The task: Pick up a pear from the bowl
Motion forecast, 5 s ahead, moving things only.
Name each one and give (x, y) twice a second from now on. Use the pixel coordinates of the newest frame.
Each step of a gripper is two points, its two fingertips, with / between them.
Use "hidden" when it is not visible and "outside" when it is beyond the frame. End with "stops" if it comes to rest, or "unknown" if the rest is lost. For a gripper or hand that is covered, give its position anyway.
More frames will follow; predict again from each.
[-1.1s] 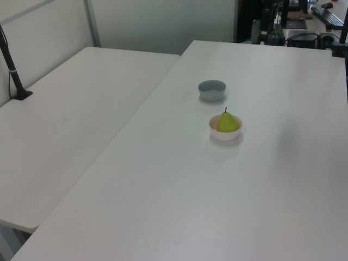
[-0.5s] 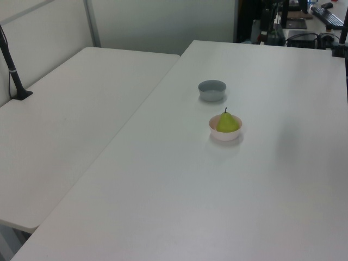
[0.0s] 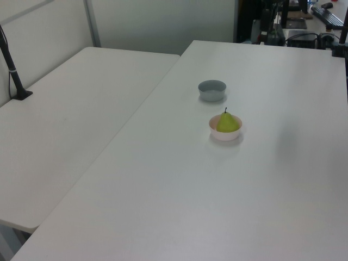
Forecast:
green pear: (227, 123) (227, 123) (227, 123) (227, 123) (227, 124) (227, 125) (224, 124) (225, 100) (240, 77) (259, 57) (253, 74)
gripper: (269, 32)/(263, 42) (259, 48)/(260, 59) (240, 75)/(243, 87) (230, 100)/(229, 113) (229, 112)/(228, 125) (227, 120)/(227, 129) (225, 120)/(225, 128) (225, 99)/(223, 108) (242, 63)/(240, 70) (261, 52)/(260, 59) (255, 69)/(254, 76)

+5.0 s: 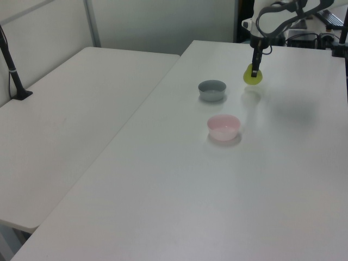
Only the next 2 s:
gripper: (255, 70)/(254, 77) (254, 76)/(253, 82) (252, 64)/(250, 75) (260, 35)/(256, 44) (275, 18)/(270, 26)

